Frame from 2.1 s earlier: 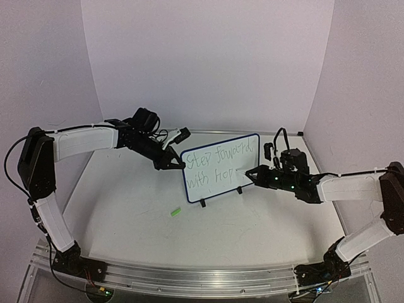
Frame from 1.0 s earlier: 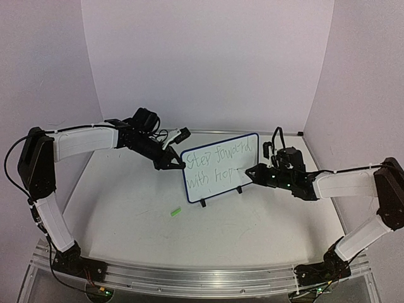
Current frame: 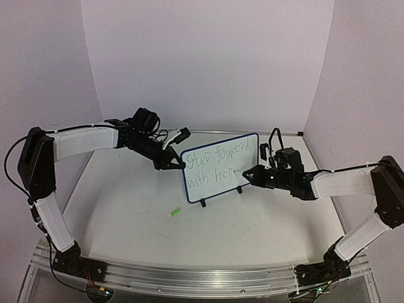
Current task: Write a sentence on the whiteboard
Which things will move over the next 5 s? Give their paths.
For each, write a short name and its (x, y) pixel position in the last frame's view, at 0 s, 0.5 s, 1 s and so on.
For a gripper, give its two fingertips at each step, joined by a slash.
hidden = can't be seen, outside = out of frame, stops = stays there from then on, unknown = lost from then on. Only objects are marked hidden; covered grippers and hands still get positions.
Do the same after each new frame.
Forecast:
white marker pen: (245, 174) (247, 176) (250, 176) (252, 176) (253, 176) (254, 175) (254, 174) (267, 167) (270, 169) stops
right gripper: (242, 175)/(244, 172) (246, 177)/(246, 174) (247, 177)/(248, 174) (249, 177)/(250, 174) (251, 176)/(251, 173) (251, 175)/(252, 172) (252, 174)/(252, 171) (265, 168)/(266, 165) (268, 169)/(269, 166) stops

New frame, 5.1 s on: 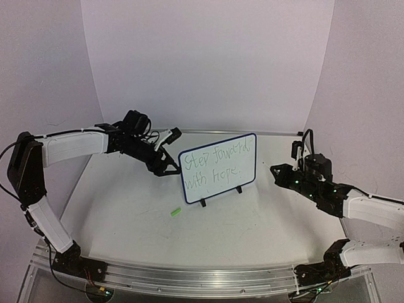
white marker pen: (273, 169) (274, 170) (271, 179) (267, 185) (265, 186) (265, 187) (265, 187) (262, 189) (250, 198) (236, 211) (228, 220)
green marker cap: (175, 212) (175, 212) (175, 212) (175, 212) (176, 212) (177, 211) (180, 212) (178, 214) (178, 222) (188, 232) (196, 234)
left gripper: (181, 172)/(179, 169) (171, 167)/(170, 162) (164, 192)/(164, 188) (169, 211)/(168, 208) (173, 214)/(173, 210) (177, 217)/(177, 213) (178, 216)/(177, 212) (176, 218)/(175, 214) (176, 226)/(175, 223) (185, 236)/(184, 232) (192, 238)/(192, 235)
right gripper: (270, 170)/(271, 167) (272, 171)/(273, 168) (269, 180)/(270, 177) (265, 186)/(265, 183) (263, 187)/(264, 184) (263, 187)/(264, 184) (263, 188)/(264, 185) (260, 190)/(261, 187) (249, 198)/(250, 195) (236, 212)/(236, 208) (228, 220)/(227, 217)

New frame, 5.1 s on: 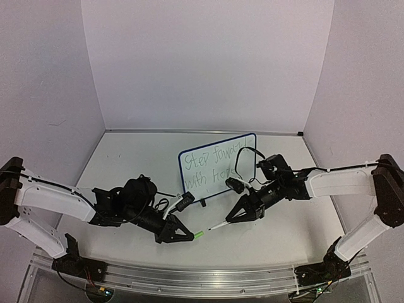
white marker pen: (226, 222) (223, 224) (222, 225) (221, 225) (220, 225) (220, 225) (221, 226) (223, 228) (223, 223) (221, 211) (213, 214)
green marker cap: (198, 235) (199, 235) (199, 235) (200, 235) (201, 235) (205, 232) (209, 233) (212, 234) (212, 229) (209, 216) (201, 219)
left gripper: (194, 239)/(193, 235) (194, 239)/(194, 236) (195, 239)/(194, 236) (195, 239)/(195, 236) (197, 238)/(196, 235) (201, 236)/(200, 232) (204, 237)/(204, 233) (208, 238)/(207, 234) (206, 233)/(206, 229) (198, 221)/(198, 215) (201, 225)/(200, 220)
right gripper: (227, 222)/(225, 218) (224, 224)/(223, 220) (223, 224)/(221, 220) (222, 225)/(221, 221) (221, 225)/(220, 222) (220, 225)/(219, 221) (221, 226)/(220, 222) (223, 228)/(222, 224) (224, 223)/(222, 219) (222, 211)/(221, 208) (215, 213)/(213, 209)

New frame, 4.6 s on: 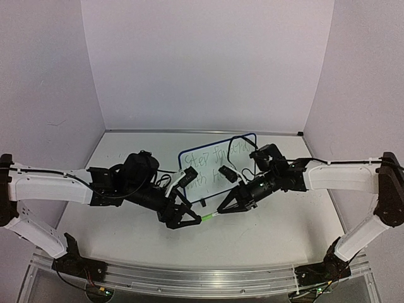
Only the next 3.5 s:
white marker pen: (218, 212) (212, 214) (191, 208) (153, 190) (149, 185) (152, 187) stops
green marker cap: (206, 217) (199, 220) (178, 216) (144, 202) (144, 197) (150, 199) stops
left gripper: (200, 223)/(200, 217) (201, 226)/(200, 221) (185, 222)/(184, 217) (149, 206)/(147, 201) (146, 195)/(146, 192) (141, 186)/(144, 182) (112, 168)/(113, 161) (100, 180)/(99, 165)
right gripper: (218, 213)/(217, 209) (214, 213)/(211, 209) (227, 206)/(220, 200) (267, 185)/(252, 177) (280, 178)/(269, 170) (285, 177)/(277, 170) (299, 174)/(294, 163) (305, 183)/(304, 168)

